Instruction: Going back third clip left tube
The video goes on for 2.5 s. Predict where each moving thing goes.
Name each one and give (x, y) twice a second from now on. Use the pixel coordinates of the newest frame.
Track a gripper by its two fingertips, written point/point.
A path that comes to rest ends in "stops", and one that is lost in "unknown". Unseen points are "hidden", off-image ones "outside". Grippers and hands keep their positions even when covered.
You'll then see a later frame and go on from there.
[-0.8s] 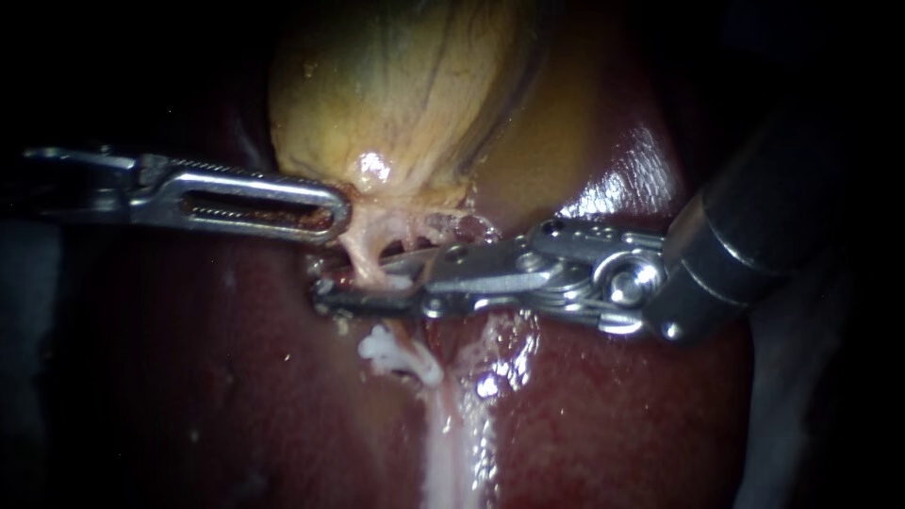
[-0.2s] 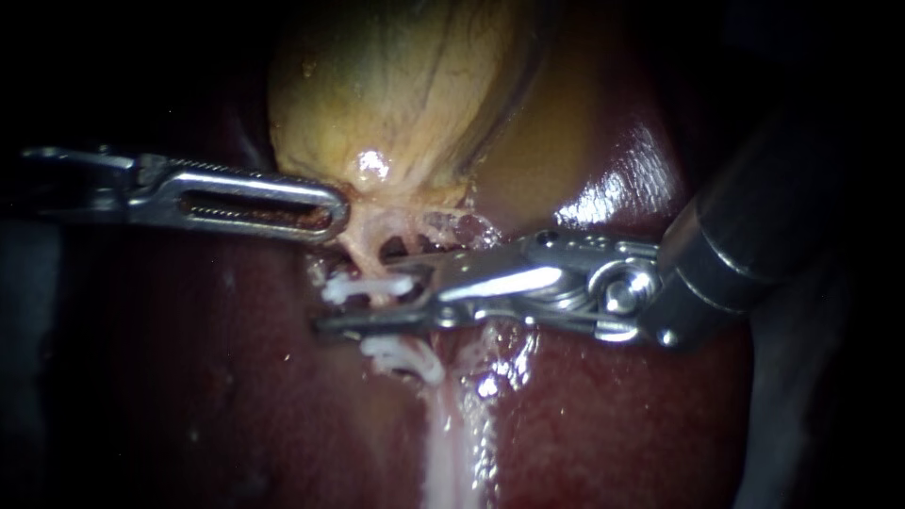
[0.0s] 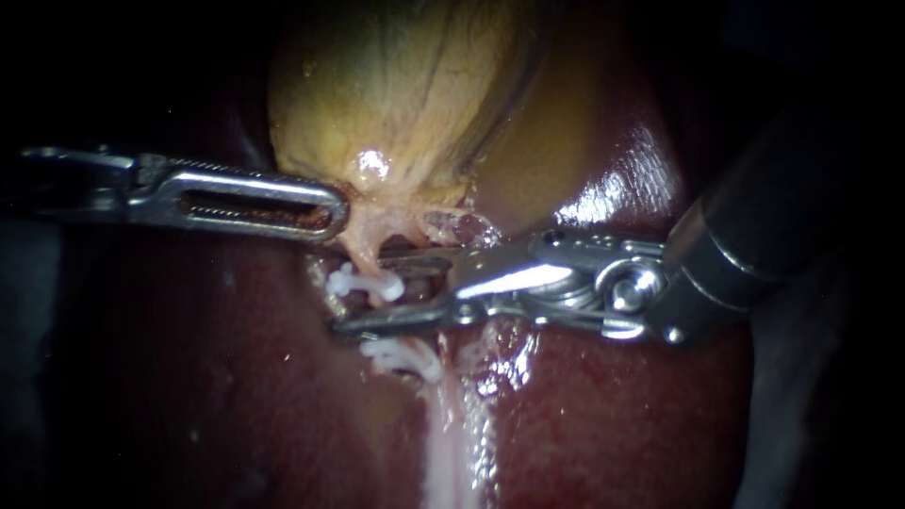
white surgical clip: (363, 284) (362, 283) (362, 283) (369, 284) (392, 288) (413, 298)
left gripper: (346, 208)/(344, 219) (346, 206)/(344, 218) (345, 206)/(342, 218) (353, 205)/(351, 216) (397, 208)/(394, 219) (426, 222)/(421, 232)
right gripper: (361, 260)/(331, 329) (400, 274)/(365, 344) (496, 254)/(479, 348) (533, 247)/(533, 345) (542, 247)/(543, 345) (546, 246)/(546, 346)

